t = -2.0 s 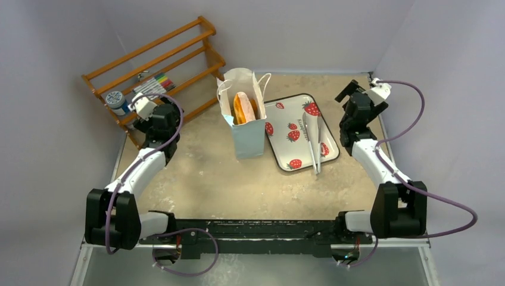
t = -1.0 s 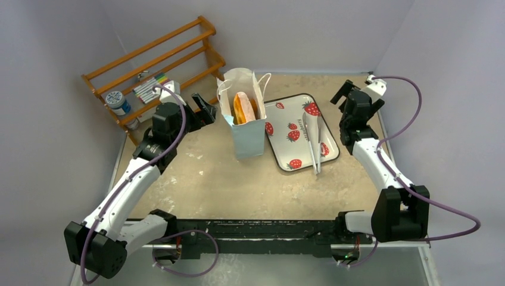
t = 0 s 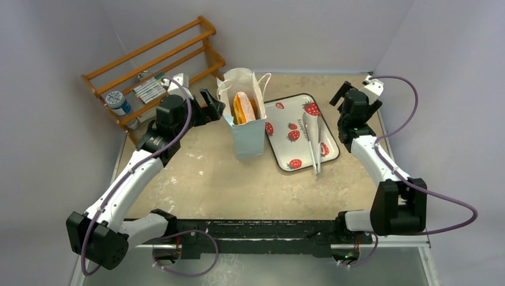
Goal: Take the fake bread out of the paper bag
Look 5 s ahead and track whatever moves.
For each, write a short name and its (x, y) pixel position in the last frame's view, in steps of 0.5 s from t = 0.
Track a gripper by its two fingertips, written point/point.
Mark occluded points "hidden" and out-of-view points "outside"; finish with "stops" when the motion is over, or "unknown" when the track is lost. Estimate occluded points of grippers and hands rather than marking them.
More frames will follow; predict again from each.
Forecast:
light blue paper bag: (245, 117) (245, 117) (234, 116) (225, 117) (223, 118) (223, 118) (223, 118) (226, 118) (230, 119) (227, 120) (225, 121)
fake baguette: (245, 110) (245, 110) (229, 112) (220, 113) (219, 114) (219, 114) (219, 114) (221, 114) (227, 115) hidden (219, 119)
golden brown fake pastry: (251, 108) (251, 108) (238, 110) (229, 112) (227, 112) (227, 112) (227, 112) (227, 112) hidden hidden (227, 115)
metal tongs: (313, 142) (313, 142) (313, 142) (313, 142) (313, 142) (312, 141) (310, 137) (306, 133) (293, 134) (292, 132) (291, 127)
robot's left gripper: (203, 110)/(224, 105) (213, 112)/(227, 109) (210, 108)/(212, 107) (199, 103)/(202, 103) (183, 105)/(200, 101) (183, 83)/(201, 77) (231, 95)/(250, 95) (248, 111)/(266, 113) (253, 112)/(271, 114) (227, 93)/(250, 91) (262, 111)/(284, 115)
robot's right gripper: (342, 95)/(362, 107) (336, 95)/(357, 104) (323, 118)/(343, 124) (318, 125)/(338, 130) (316, 130)/(333, 134) (318, 134)/(322, 135) (317, 134)/(317, 134) (317, 120)/(317, 120) (300, 125)/(300, 125) (295, 122)/(295, 122) (296, 115)/(296, 115)

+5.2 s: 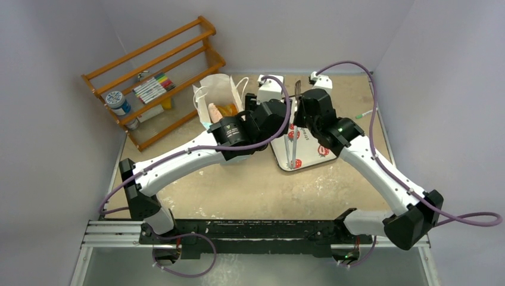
metal tongs: (291, 126) (290, 128) (288, 129) (288, 125) (287, 119) (294, 121) (298, 127) (294, 134) (291, 139) (294, 141) (294, 141)
robot's left gripper: (262, 112)/(284, 116) (267, 112)/(289, 115) (269, 111)/(282, 113) (273, 106)/(274, 106) (261, 97)/(263, 97) (268, 98)/(275, 99) (257, 87)/(277, 89) (245, 79)/(267, 78) (240, 86)/(262, 86) (231, 85)/(255, 84) (217, 84)/(242, 82)
robot's right gripper: (297, 113)/(297, 113) (296, 116)/(296, 116) (297, 115)/(297, 115) (298, 113)/(298, 113) (309, 108)/(309, 108) (311, 107)/(311, 107) (315, 116)/(315, 116) (305, 126)/(305, 126) (297, 124)/(303, 124) (293, 103)/(315, 105) (289, 98)/(311, 101)

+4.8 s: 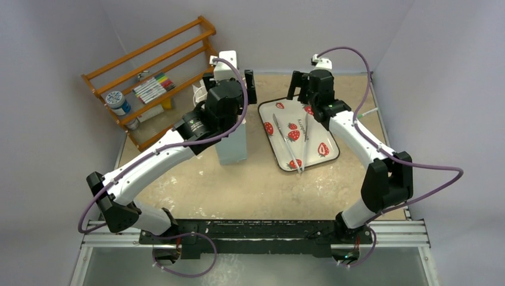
robot's left gripper: (225, 83)/(250, 82) (210, 88)/(235, 85) (196, 99)/(221, 94) (192, 102)/(218, 97) (188, 104)/(214, 99) (174, 106)/(202, 99) (158, 107)/(185, 96) (154, 105)/(176, 87) (172, 115)/(192, 99) (182, 120)/(203, 106) (187, 120)/(205, 110)
robot's right gripper: (291, 89)/(313, 92) (288, 116)/(310, 118) (284, 139)/(306, 141) (285, 144)/(307, 146) (285, 151)/(307, 152) (287, 148)/(306, 149) (291, 147)/(304, 147) (292, 144)/(304, 144) (293, 145)/(305, 146) (293, 144)/(306, 144) (292, 142)/(305, 141)

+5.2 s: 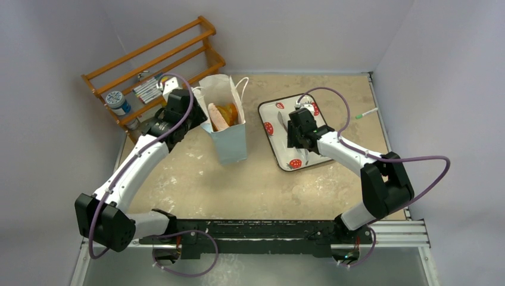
light blue paper bag: (225, 121) (210, 120) (202, 126) (200, 135) (200, 136) (156, 144) (170, 146) (188, 147) (192, 148) (195, 148) (197, 148)
fake baguette: (219, 119) (203, 120) hidden hidden hidden hidden hidden hidden hidden hidden hidden
golden brown fake pastry: (227, 115) (212, 114) hidden hidden hidden hidden hidden hidden hidden hidden hidden
metal tongs: (297, 137) (297, 136) (298, 133) (298, 129) (299, 131) (297, 129) (297, 130) (290, 135) (275, 152) (265, 168) (254, 172)
robot's left gripper: (192, 119)/(203, 113) (190, 112)/(191, 112) (188, 110)/(189, 110) (198, 131)/(199, 131) (200, 121)/(201, 121) (144, 114)/(145, 114) (186, 131)/(187, 131) (201, 137)/(202, 137) (205, 137)/(206, 137) stops
robot's right gripper: (292, 142)/(305, 142) (293, 142)/(305, 142) (294, 139)/(305, 139) (297, 134)/(307, 134) (296, 138)/(306, 137) (295, 134)/(305, 133) (295, 135)/(305, 134) (291, 140)/(301, 138) (277, 158)/(285, 155) (265, 178)/(273, 173) (255, 179)/(261, 175)

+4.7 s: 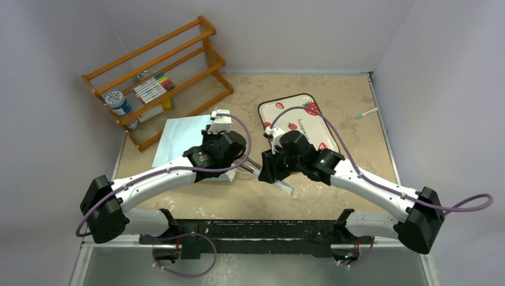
metal tongs: (260, 170) (251, 173) (251, 170) (250, 169) (247, 169) (244, 166) (243, 164) (243, 163) (241, 160) (245, 158) (258, 158)
robot's right gripper: (260, 177)/(267, 173) (253, 180)/(259, 177) (251, 181)/(257, 180) (252, 177)/(258, 177) (249, 175)/(254, 175) (247, 171)/(252, 172) (246, 169)/(251, 170) (247, 168)/(252, 168) (243, 165)/(249, 166) (247, 164)/(251, 163) (260, 163)/(264, 162)

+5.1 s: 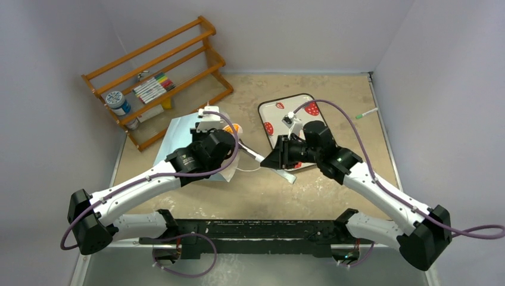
light blue paper bag: (198, 147) (192, 143) (188, 146) (185, 149) (186, 151) (188, 151) (189, 151) (189, 151) (191, 152) stops
fake baguette: (224, 139) (236, 133) (252, 116) (269, 99) (284, 100) (286, 103) stops
metal tongs: (260, 158) (268, 153) (280, 137) (292, 121) (305, 116) (308, 116) (308, 119) (310, 121) (308, 126) (290, 136) (269, 155)
robot's left gripper: (200, 132)/(201, 132) (190, 130)/(192, 130) (187, 136)/(188, 136) (185, 136)/(187, 136) (189, 137)/(190, 137) (192, 137)/(193, 137) (192, 137)/(193, 137) (192, 137)/(194, 137) (195, 139)/(196, 139) (196, 143)/(197, 144) (197, 145)/(198, 145)
robot's right gripper: (262, 163)/(266, 162) (271, 159)/(275, 158) (282, 133)/(286, 133) (289, 124)/(295, 125) (307, 120)/(312, 122) (308, 119)/(312, 121) (306, 124)/(314, 128) (309, 126)/(316, 131) (313, 129)/(321, 133) (288, 141)/(295, 142) (272, 162)/(279, 160)

